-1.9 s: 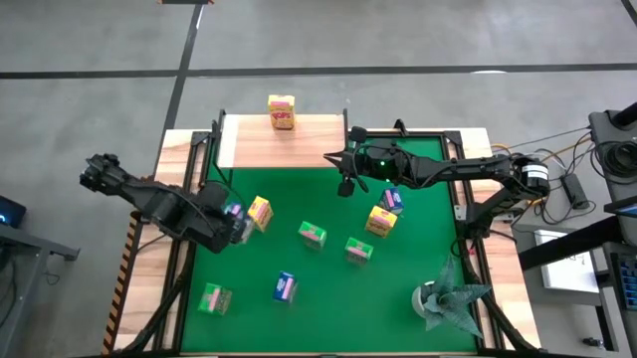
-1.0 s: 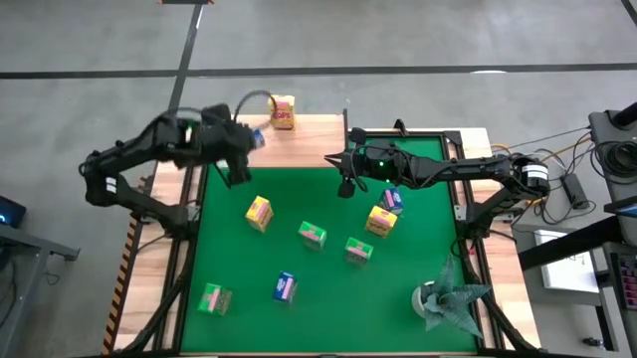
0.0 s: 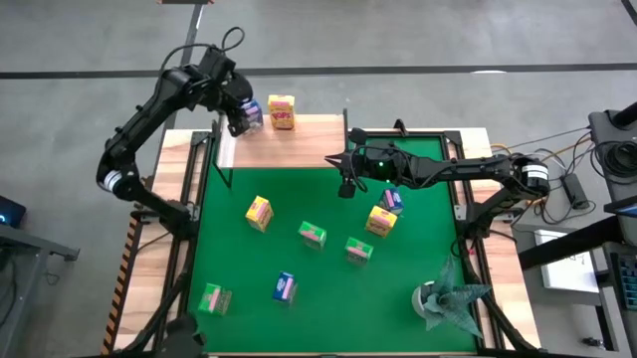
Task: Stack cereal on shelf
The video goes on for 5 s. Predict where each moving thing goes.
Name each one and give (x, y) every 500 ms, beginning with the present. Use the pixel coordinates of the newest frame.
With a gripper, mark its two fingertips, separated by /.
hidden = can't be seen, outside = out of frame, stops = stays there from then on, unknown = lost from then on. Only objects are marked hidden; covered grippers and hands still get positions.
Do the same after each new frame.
robot's left gripper: (245, 107)/(249, 117) (244, 106)/(249, 119) (234, 101)/(241, 115) (257, 124)/(259, 131) (244, 117)/(246, 119) (248, 121)/(249, 123) (253, 131)/(254, 133) (248, 125)/(249, 126) (249, 123)/(251, 125) (250, 123)/(252, 125) (270, 153)/(271, 155)

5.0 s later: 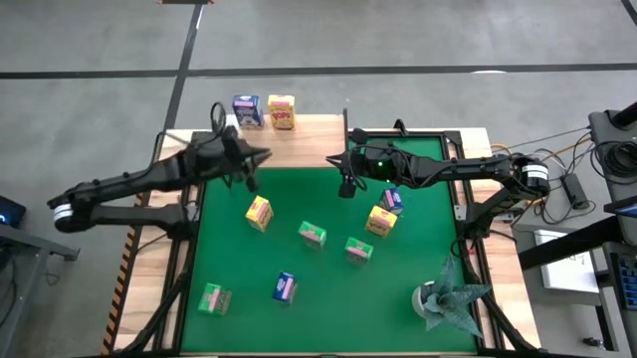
robot's left gripper: (270, 153)/(271, 155) (264, 201)/(264, 204) (261, 202)/(261, 204) (252, 178)/(252, 181) (244, 165)/(245, 168) stops
robot's right gripper: (326, 158)/(326, 158) (320, 185)/(320, 185) (316, 209)/(316, 209) (316, 175)/(316, 175) (300, 141)/(300, 141) (286, 131)/(286, 131) (292, 122)/(292, 122) (293, 122)/(293, 122) (280, 132)/(280, 132) (275, 128)/(275, 128) (270, 131)/(270, 131)

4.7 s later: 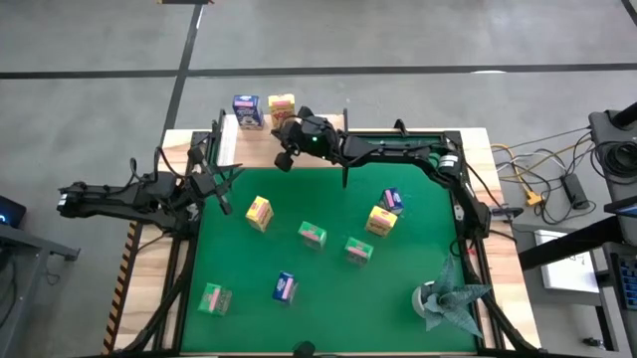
robot's right gripper: (272, 130)/(272, 130) (273, 129)/(273, 129) (275, 128)/(275, 128) (276, 124)/(276, 124) (273, 119)/(273, 119) (272, 116)/(272, 116) (282, 120)/(282, 120) (287, 118)/(287, 118) (280, 137)/(280, 137) (304, 210)/(304, 210) (315, 237)/(315, 237)

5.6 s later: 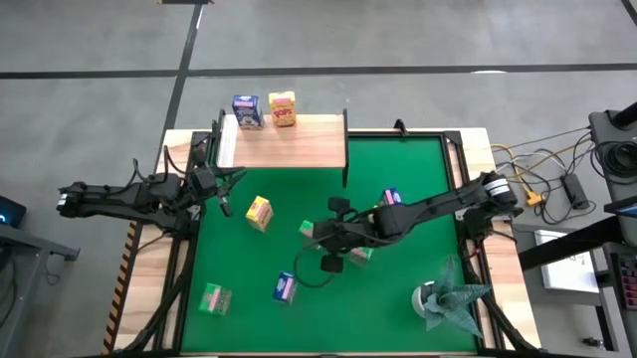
green cereal box: (313, 236) (313, 236) (313, 236) (313, 236) (312, 212) (311, 173) (321, 126) (323, 111) (325, 96) (324, 109) (324, 111)
robot's right gripper: (314, 233)/(314, 233) (313, 232)/(315, 222) (312, 243)/(317, 224) (313, 238)/(316, 226) (313, 235)/(315, 226) (312, 193)/(313, 184) (325, 124)/(326, 115) (329, 92)/(330, 83) (329, 94)/(330, 86) (326, 106)/(326, 97) (328, 108)/(328, 100)

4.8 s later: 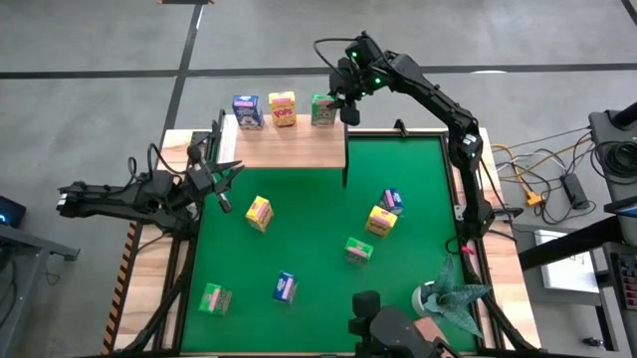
robot's left gripper: (242, 162)/(244, 165) (242, 162)/(244, 165) (242, 162)/(244, 165) (242, 162)/(244, 165) (243, 163)/(244, 165) (243, 163)/(244, 166) (243, 163)/(244, 166) (243, 163)/(244, 166) (243, 163)/(244, 166) (243, 164)/(245, 166) (251, 173)/(252, 176)
robot's right gripper: (327, 107)/(327, 98) (326, 109)/(327, 101) (325, 111)/(325, 98) (321, 104)/(322, 90) (314, 138)/(314, 126) (321, 132)/(321, 132) (323, 126)/(323, 126) (323, 124)/(323, 124) (323, 123)/(323, 123) (315, 142)/(315, 142) (313, 171)/(313, 171)

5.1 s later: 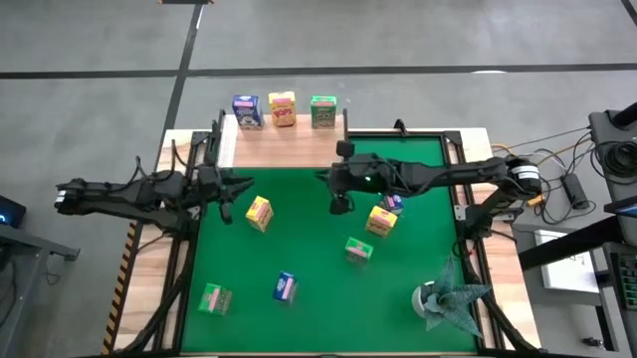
yellow cereal box: (260, 214) (260, 214) (260, 214) (260, 214) (260, 214) (260, 214) (264, 210) (278, 189) (283, 166) (278, 150) (275, 151)
robot's left gripper: (254, 179)/(255, 181) (247, 195)/(250, 198) (246, 200)/(259, 210) (251, 200)/(266, 212) (254, 201)/(266, 211) (255, 203)/(264, 210) (259, 201)/(266, 210) (278, 184)/(277, 198) (279, 136)/(279, 149) (283, 121)/(285, 133) (270, 126)/(271, 138)
robot's right gripper: (315, 173)/(315, 173) (325, 174)/(325, 174) stops

